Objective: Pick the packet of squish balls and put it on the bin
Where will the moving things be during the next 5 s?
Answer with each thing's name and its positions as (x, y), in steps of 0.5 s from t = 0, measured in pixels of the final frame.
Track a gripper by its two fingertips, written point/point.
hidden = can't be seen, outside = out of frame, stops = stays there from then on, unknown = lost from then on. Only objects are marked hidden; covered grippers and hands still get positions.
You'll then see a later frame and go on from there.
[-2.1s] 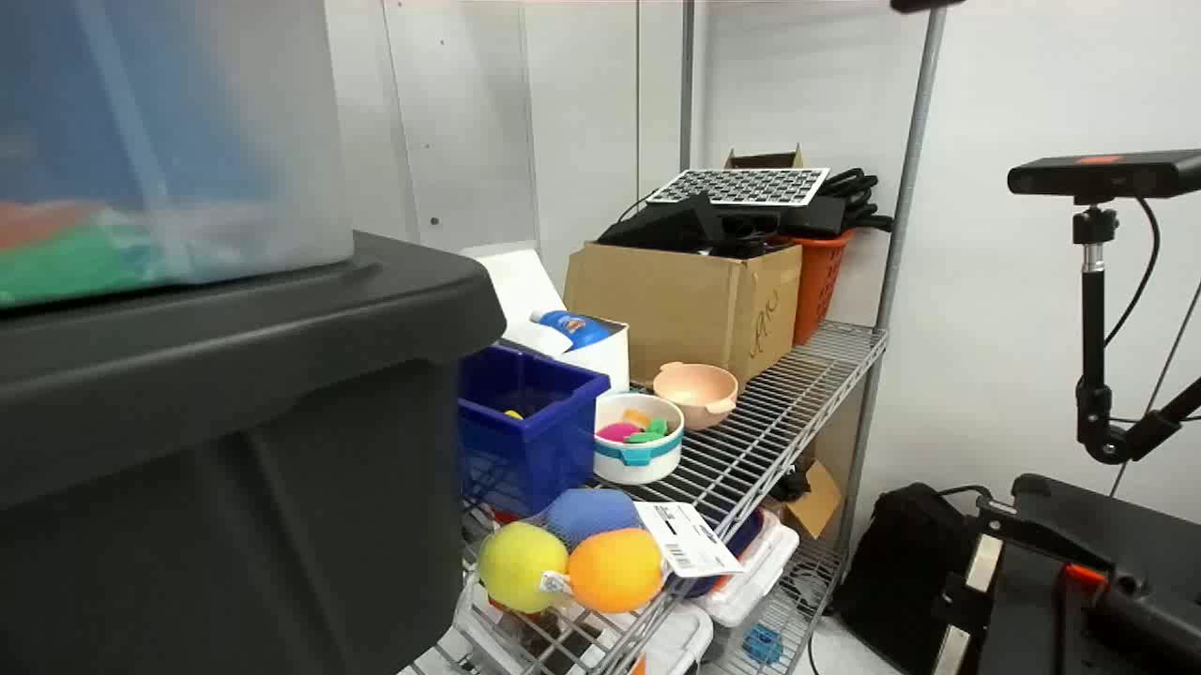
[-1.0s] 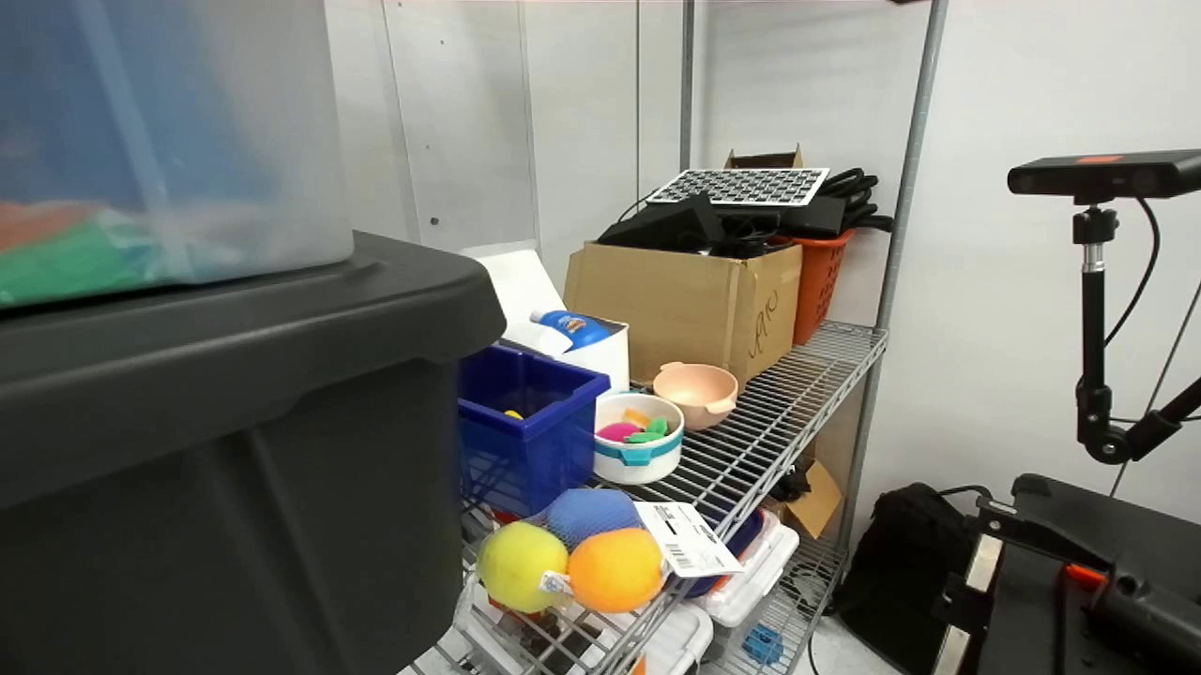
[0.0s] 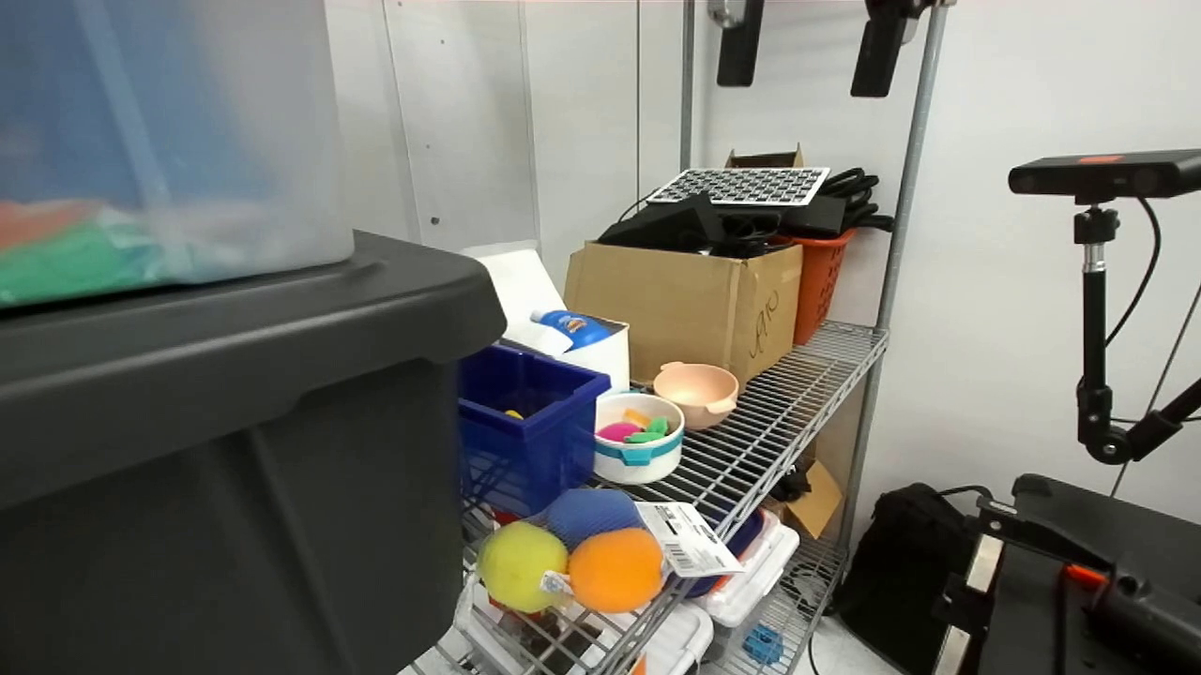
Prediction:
gripper: (862, 95)/(739, 86) (839, 137)/(735, 140) (818, 181)/(734, 191) (814, 302)/(745, 327) (801, 359)/(740, 391) (802, 362)/(741, 395) (781, 411)/(719, 450) (738, 468)/(675, 517) (695, 470)/(634, 518) (657, 496)/(592, 546) (640, 503)/(574, 554)

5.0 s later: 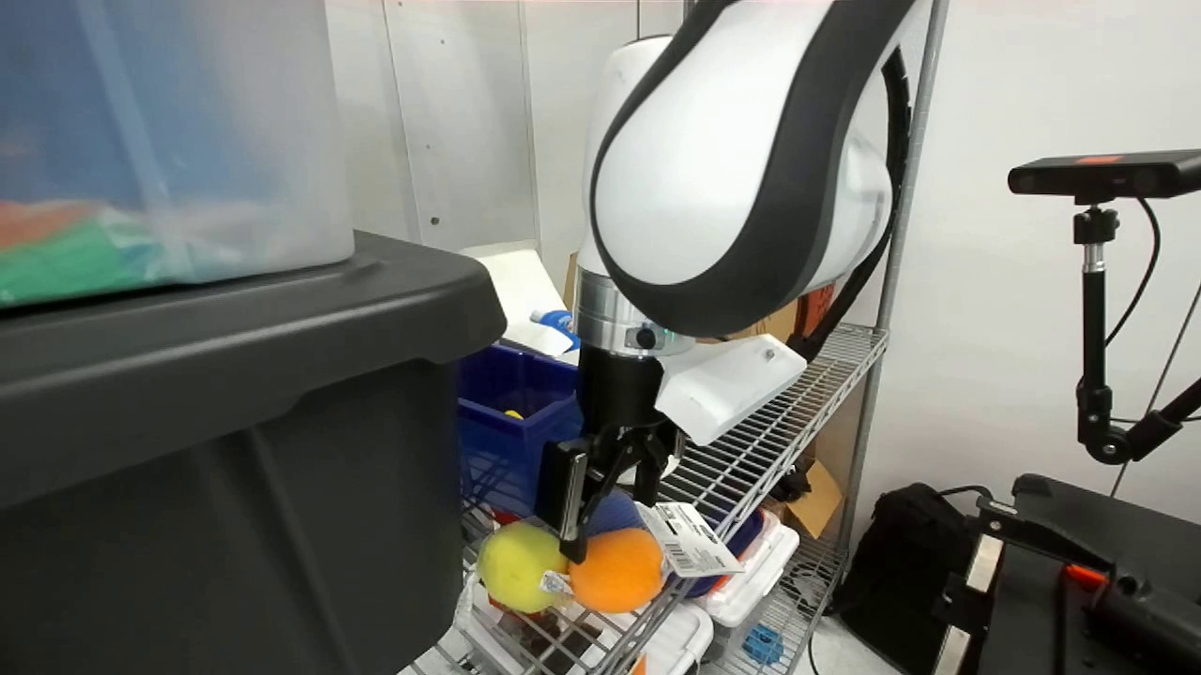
packet of colorful squish balls: (593, 551) (595, 548) (588, 543) (585, 528) (598, 502) (622, 454) (635, 396) (624, 350) (594, 318) (556, 318) (535, 336)
gripper: (640, 503)/(574, 554) (627, 504)/(562, 550) (617, 511)/(562, 550) (595, 509)/(573, 523) (600, 496)/(594, 500) (630, 439)/(624, 442) (644, 378)/(637, 380) (635, 333)/(628, 334) (600, 300)/(593, 301) (564, 302)/(557, 302) (540, 319)/(533, 320)

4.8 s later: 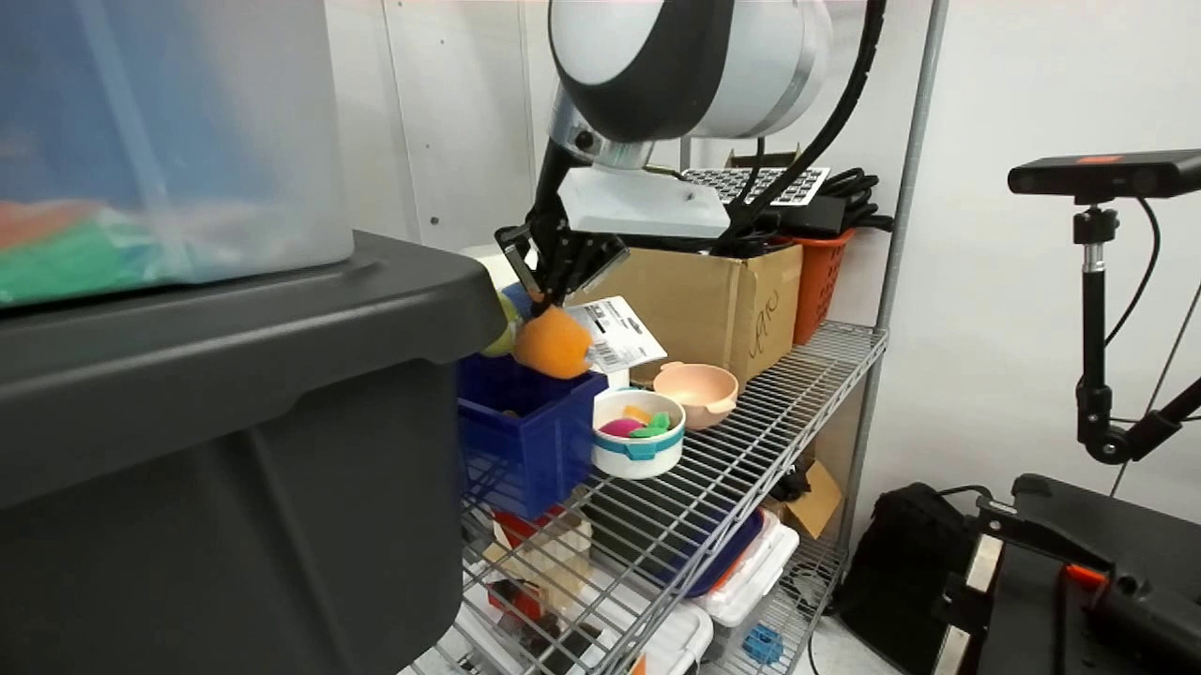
packet of colorful squish balls: (537, 330) (534, 345) (530, 360) stops
gripper: (548, 315)/(541, 316) (541, 317)/(524, 318) (562, 308)/(502, 311) (577, 298)/(498, 302) (630, 280)/(552, 283) (684, 285)/(608, 292) (746, 249)/(678, 261) (825, 229)/(773, 248) (870, 247)/(827, 274) (935, 242)/(889, 269) (985, 262)/(946, 298)

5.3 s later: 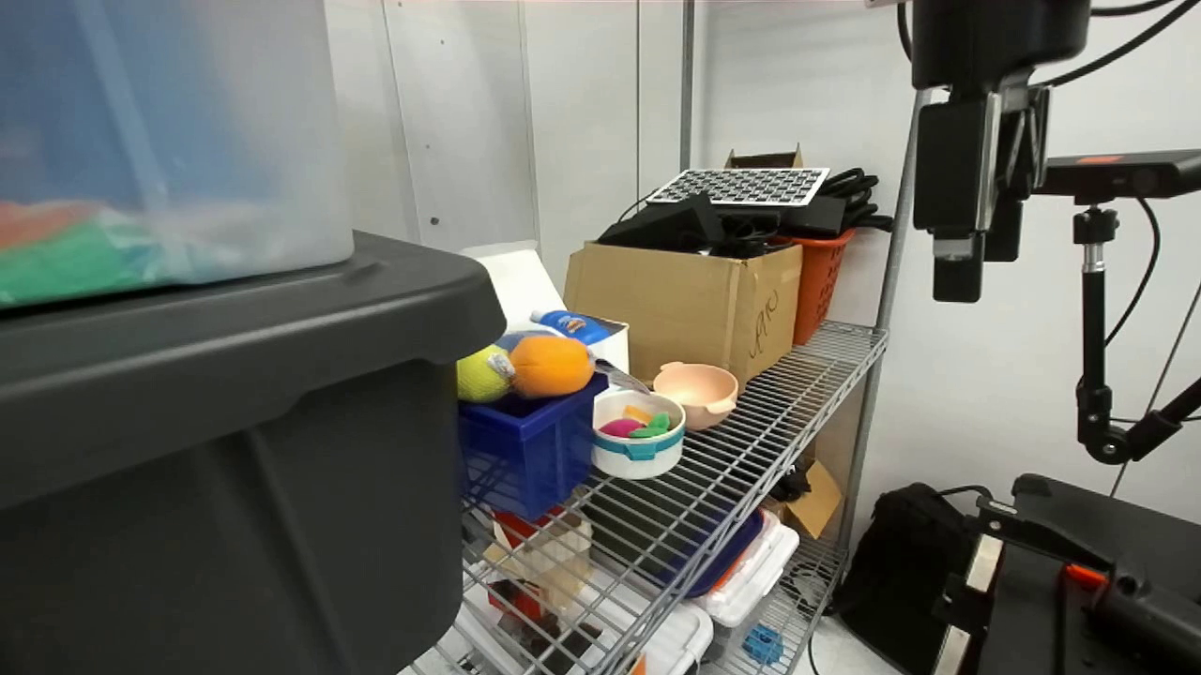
gripper: (996, 262)/(959, 299) (1017, 235)/(987, 268) (1049, 230)/(1031, 265) stops

